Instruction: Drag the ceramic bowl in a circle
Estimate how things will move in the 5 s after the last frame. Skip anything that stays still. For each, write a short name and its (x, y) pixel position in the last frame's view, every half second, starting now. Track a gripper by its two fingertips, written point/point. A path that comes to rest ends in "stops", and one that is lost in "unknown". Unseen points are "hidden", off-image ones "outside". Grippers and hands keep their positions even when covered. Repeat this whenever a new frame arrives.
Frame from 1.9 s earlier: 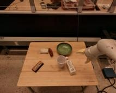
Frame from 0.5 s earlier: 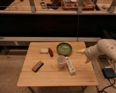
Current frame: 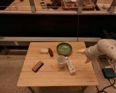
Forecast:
green ceramic bowl: (64, 49) (64, 49) (64, 49) (64, 49) (64, 49) (64, 49) (64, 49) (64, 49) (64, 49) (66, 49) (70, 50)
robot's right gripper: (85, 61)/(77, 53) (85, 60)/(76, 51) (79, 52)/(71, 46) (77, 50)/(69, 48) (77, 51)/(69, 49) (76, 51)/(69, 48) (76, 50)/(69, 47) (76, 50)/(69, 47) (74, 51)/(68, 48) (71, 51)/(69, 50) (75, 49)/(75, 49)

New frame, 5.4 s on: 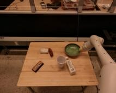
green ceramic bowl: (72, 50) (74, 56) (70, 55) (68, 52) (71, 50) (76, 51) (77, 55) (73, 58) (67, 56) (68, 51) (74, 49)
clear plastic cup: (61, 61) (61, 62) (60, 62) (59, 62) (59, 62) (59, 62) (59, 62) (58, 62) (57, 63) stops
white labeled bottle: (71, 66) (71, 68) (69, 71) (69, 72) (69, 72) (69, 72) (69, 72) (68, 73) stops
robot's right gripper: (80, 51)/(80, 51) (82, 56)/(82, 56) (78, 57)/(77, 57) (74, 52)/(74, 52) (78, 50)/(77, 50) (85, 52)/(84, 52) (87, 55)/(86, 55) (81, 58)/(81, 58) (75, 55)/(74, 55) (75, 51)/(74, 50) (81, 50)/(81, 49)

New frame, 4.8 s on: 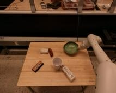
green ceramic bowl: (71, 48) (78, 51) (81, 55) (74, 59) (68, 56) (69, 52) (72, 49) (77, 51) (77, 56) (76, 60) (69, 60)
white labeled bottle: (68, 73) (68, 73) (68, 73) (67, 74) (66, 75) stops
robot's right gripper: (79, 49)/(78, 49) (86, 52)/(86, 52) (90, 56)/(89, 56) (82, 60)/(81, 60) (76, 56)/(75, 56) (74, 52)/(73, 52) (79, 50)/(78, 49) (85, 52)/(84, 52) (90, 57)/(89, 57) (84, 60)/(83, 59) (77, 58)/(77, 58)

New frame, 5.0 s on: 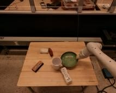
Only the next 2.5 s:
green ceramic bowl: (69, 60) (65, 55) (66, 52) (71, 49) (74, 51) (78, 56)
robot's right gripper: (77, 58)/(77, 58) (72, 54)/(71, 54) (72, 50)/(72, 50) (78, 48)/(77, 48) (85, 51)/(84, 51) (89, 57)/(88, 56)

